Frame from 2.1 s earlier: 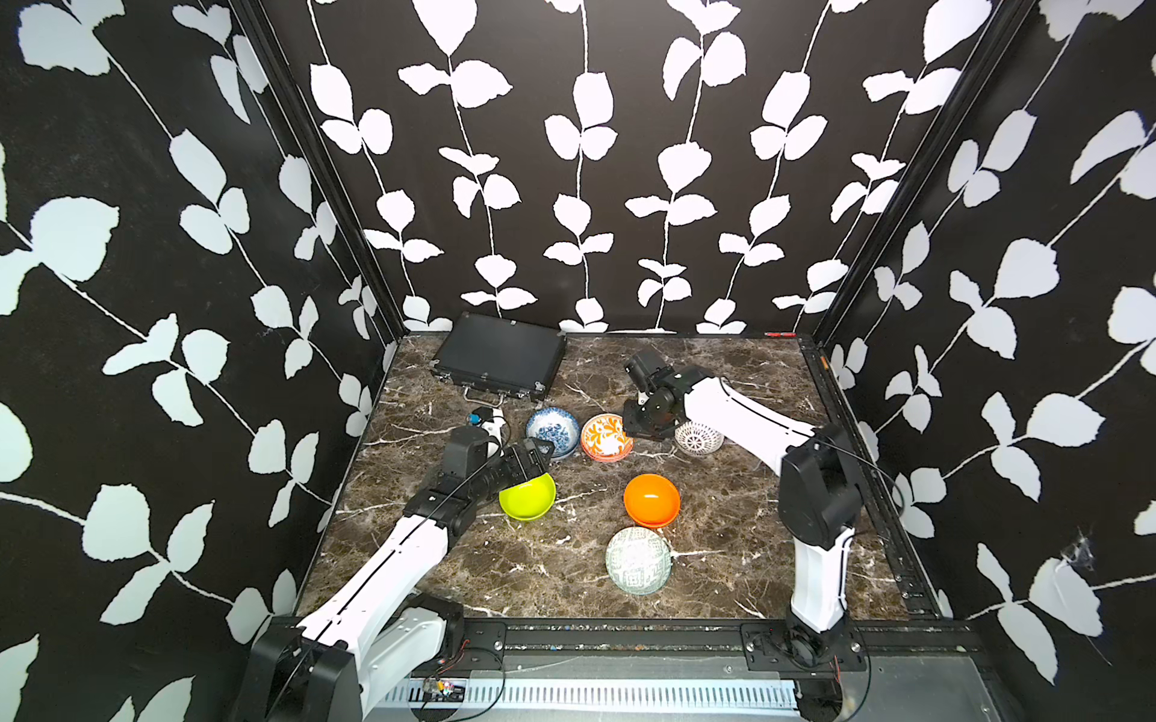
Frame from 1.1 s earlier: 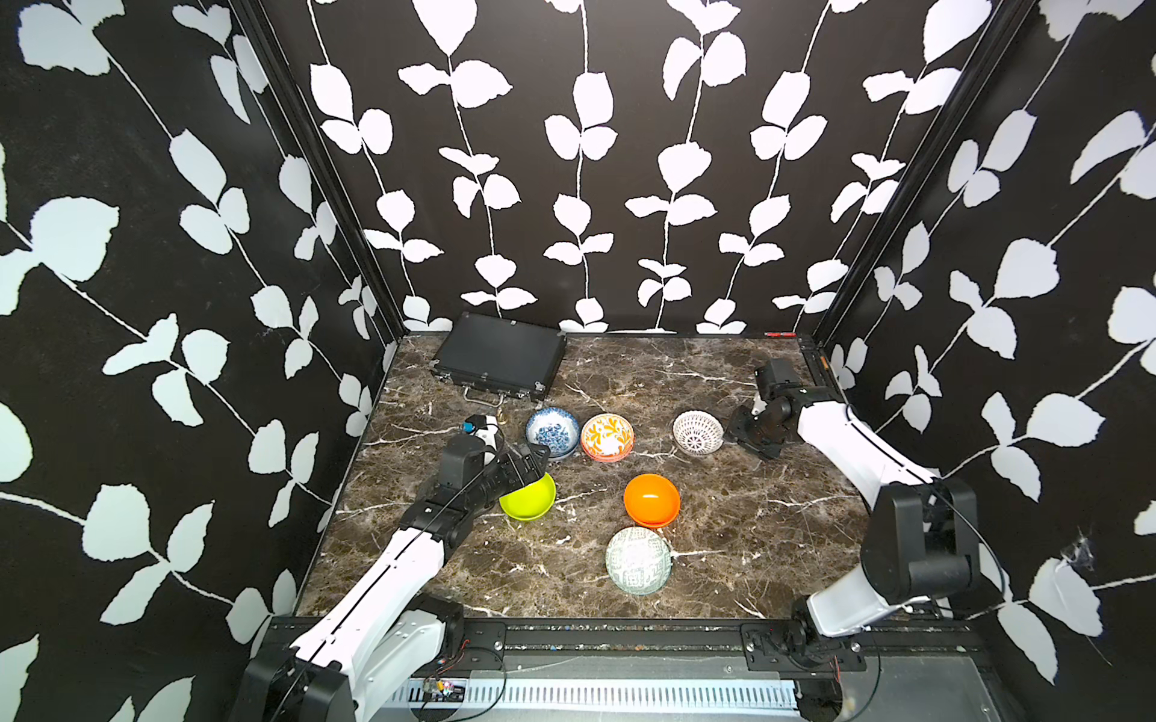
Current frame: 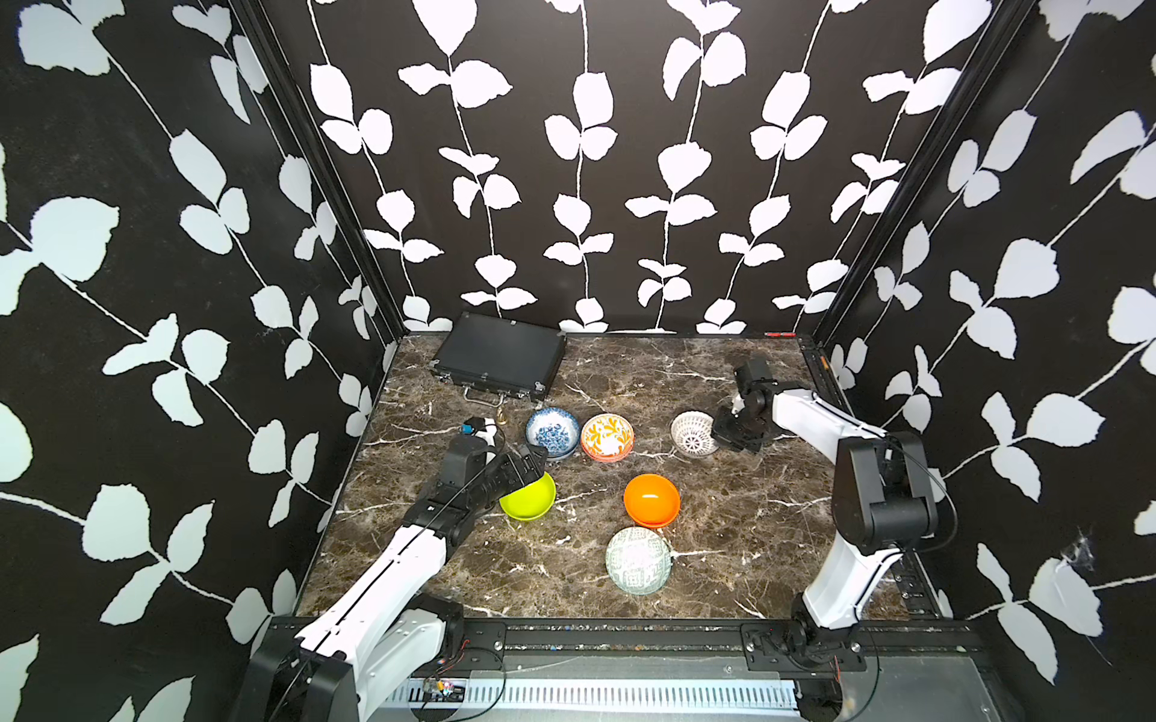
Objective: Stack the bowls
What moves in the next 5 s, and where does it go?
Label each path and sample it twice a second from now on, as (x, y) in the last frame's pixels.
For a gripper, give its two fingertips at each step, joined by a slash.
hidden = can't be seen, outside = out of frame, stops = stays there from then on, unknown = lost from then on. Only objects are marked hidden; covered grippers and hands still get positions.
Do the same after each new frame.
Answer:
white bowl with brown pattern: (695, 433) (683, 435) (668, 435) stops
robot's left gripper: (514, 466)/(545, 450) (514, 466)/(545, 450) (514, 466)/(545, 450) (514, 466)/(545, 450) (515, 465)/(546, 450) (546, 473)/(579, 465) (579, 551)/(619, 556) (592, 555)/(625, 559) (605, 552)/(635, 554) (607, 555)/(631, 555) (607, 560)/(624, 561)
robot's right gripper: (714, 443)/(717, 444) (702, 444)/(703, 444) (688, 444)/(690, 444) (683, 444)/(684, 445) (674, 442)/(691, 448) (691, 432)/(715, 441) (725, 453)/(759, 474) (725, 457)/(758, 474) (732, 467)/(773, 487) (718, 473)/(752, 487) (706, 477)/(737, 484)

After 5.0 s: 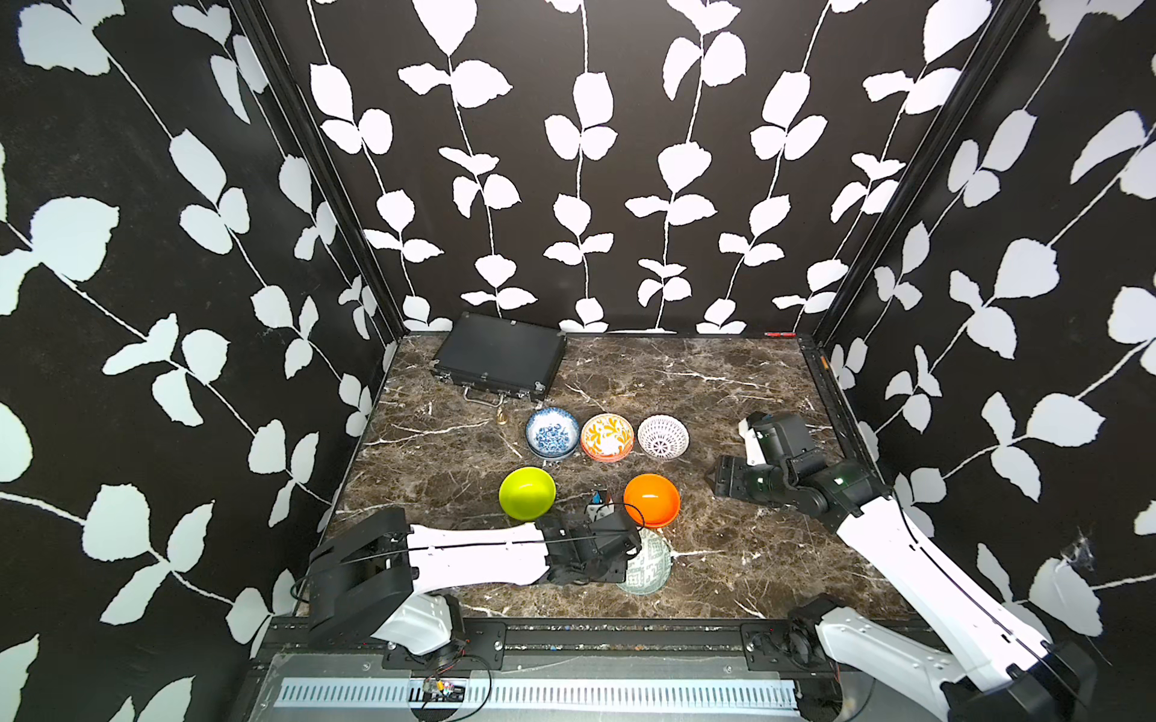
pale green patterned bowl: (639, 560) (639, 561) (638, 555) (641, 537) (644, 529) (647, 525) (654, 517) (672, 485) (671, 454) (669, 426) (664, 427)
robot's left gripper: (607, 560)/(624, 561) (615, 558)/(616, 558) (610, 551)/(611, 551) (616, 532)/(617, 532) (618, 525)/(619, 525) (623, 520)/(624, 520) (610, 518)/(643, 517) (557, 490)/(602, 484) (503, 474)/(543, 463) stops
robot's right gripper: (706, 477)/(737, 484) (700, 489)/(729, 493) (682, 528)/(712, 522) (666, 520)/(694, 513) (670, 523)/(694, 519) (672, 523)/(682, 521) (678, 519)/(680, 519) (705, 475)/(707, 475) (702, 449)/(704, 449) (689, 434)/(690, 434) (685, 436)/(687, 437)

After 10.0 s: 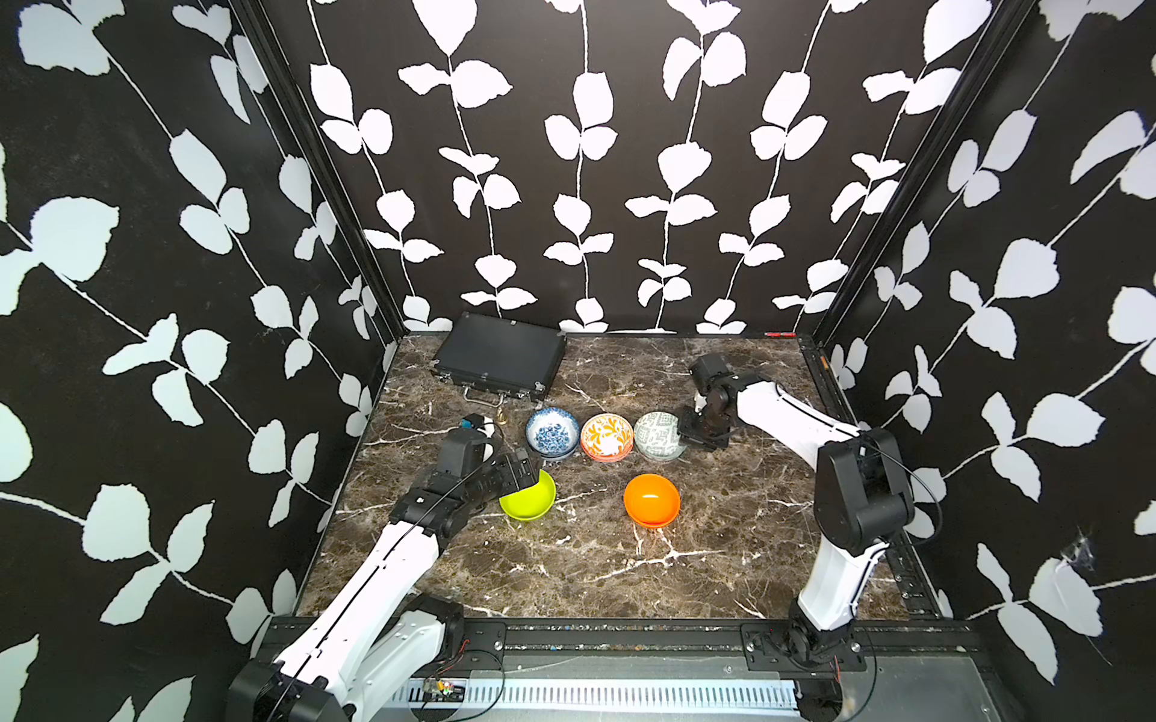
plain orange bowl: (652, 500) (652, 500) (652, 500) (652, 500) (652, 500) (652, 500) (652, 500) (652, 500) (652, 500) (659, 501) (708, 501)
robot's left gripper: (503, 471)/(539, 457) (504, 452)/(543, 439) (505, 446)/(538, 429) (506, 452)/(533, 431) (508, 457)/(534, 436) (507, 457)/(533, 435) (499, 468)/(527, 445) (499, 503)/(527, 480) (503, 512)/(530, 489) stops
robot's right gripper: (679, 443)/(690, 447) (679, 422)/(702, 431) (678, 429)/(699, 437) (675, 426)/(695, 434) (675, 427)/(694, 434) (676, 430)/(695, 437) (693, 464)/(716, 471) (688, 522)/(713, 526) (667, 505)/(687, 508) (678, 503)/(679, 504) (737, 513)/(738, 513)

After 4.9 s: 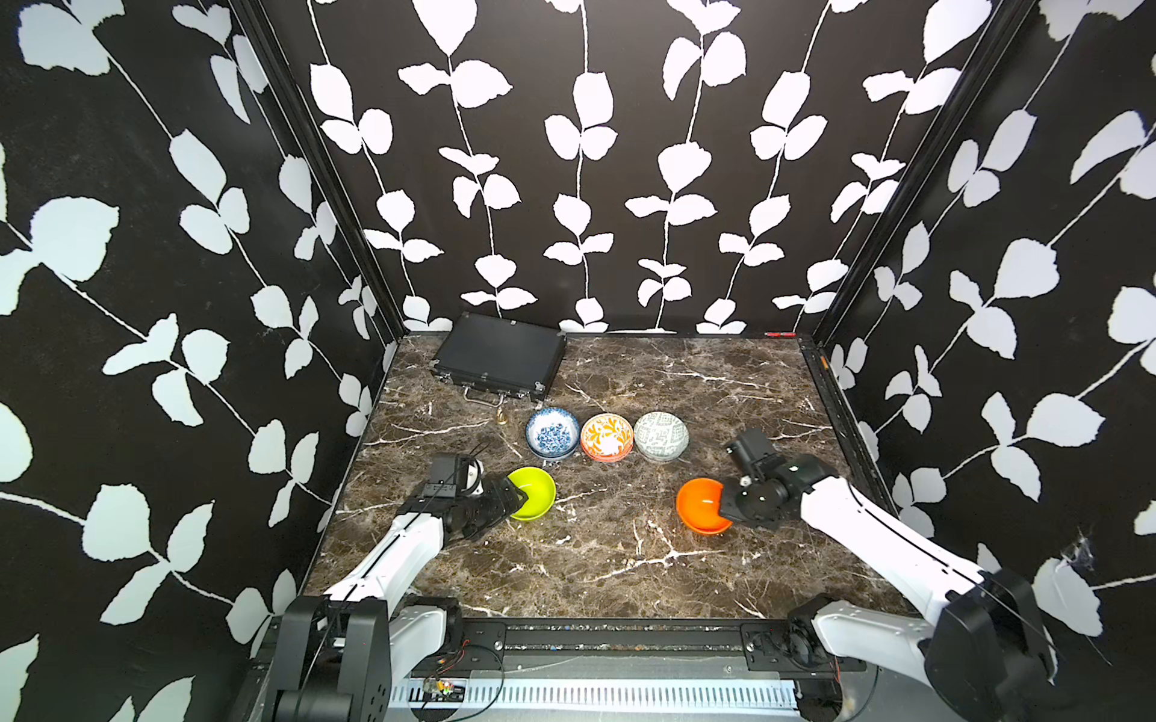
plain orange bowl: (706, 505) (717, 474) (716, 452) stops
lime green bowl: (527, 493) (527, 493) (527, 493) (527, 493) (527, 493) (532, 489) (568, 474) (650, 449) (682, 451) (699, 455) (726, 437)
robot's left gripper: (500, 515)/(526, 495) (501, 514)/(525, 496) (501, 513)/(525, 495) (501, 513)/(524, 496) (503, 505)/(517, 494) (512, 503)/(513, 503) (547, 476)/(548, 476) (634, 449)/(635, 449) (659, 452)/(660, 452) (664, 454)/(683, 455) (614, 434)/(663, 439)
robot's right gripper: (731, 514)/(732, 514) (745, 484)/(746, 485) (733, 460)/(733, 461) (722, 449)/(744, 460) (737, 438)/(762, 450) (737, 445)/(762, 457) (700, 469)/(727, 476) (702, 475)/(730, 481) (702, 462)/(727, 467) (719, 461)/(720, 461) (746, 449)/(747, 449)

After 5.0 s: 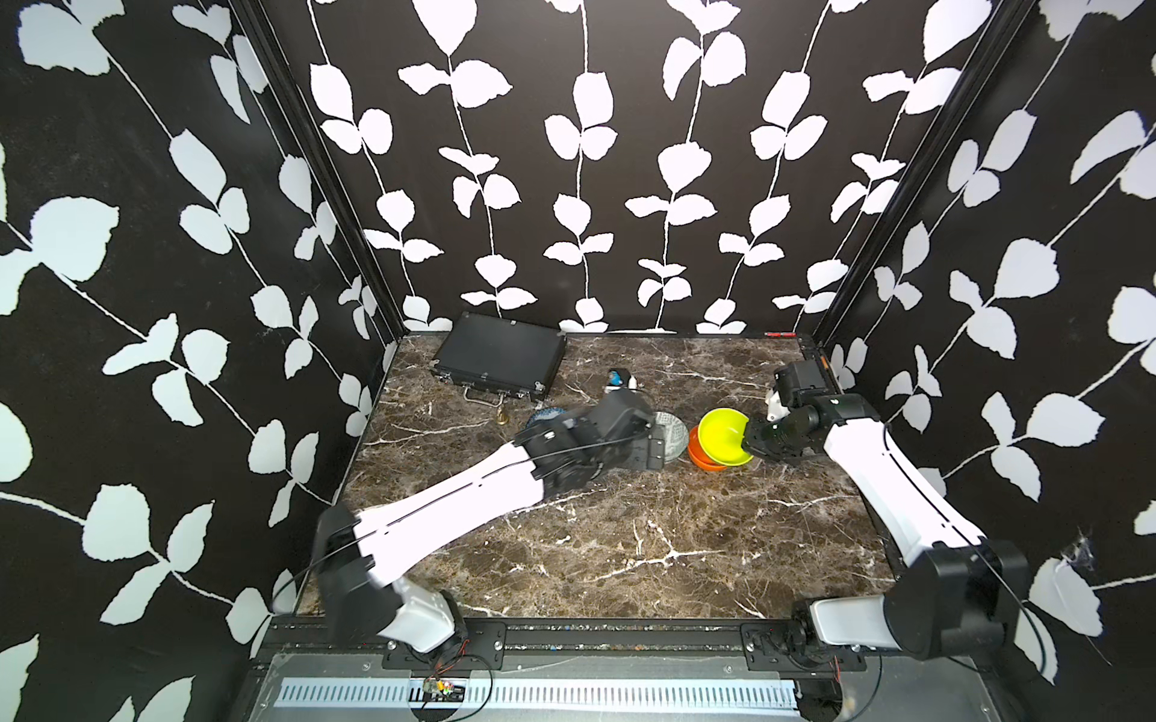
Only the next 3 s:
robot's left gripper: (614, 434)/(663, 439) (516, 432)/(568, 431) (473, 446)/(526, 438) (456, 438)/(510, 430) (432, 438)/(479, 432) (449, 430)/(492, 433) (444, 426)/(487, 427)
robot's right gripper: (746, 449)/(747, 449) (737, 442)/(738, 443) (731, 446)/(733, 447) (727, 425)/(769, 442) (757, 460)/(804, 469) (752, 446)/(798, 449) (750, 439)/(796, 442)

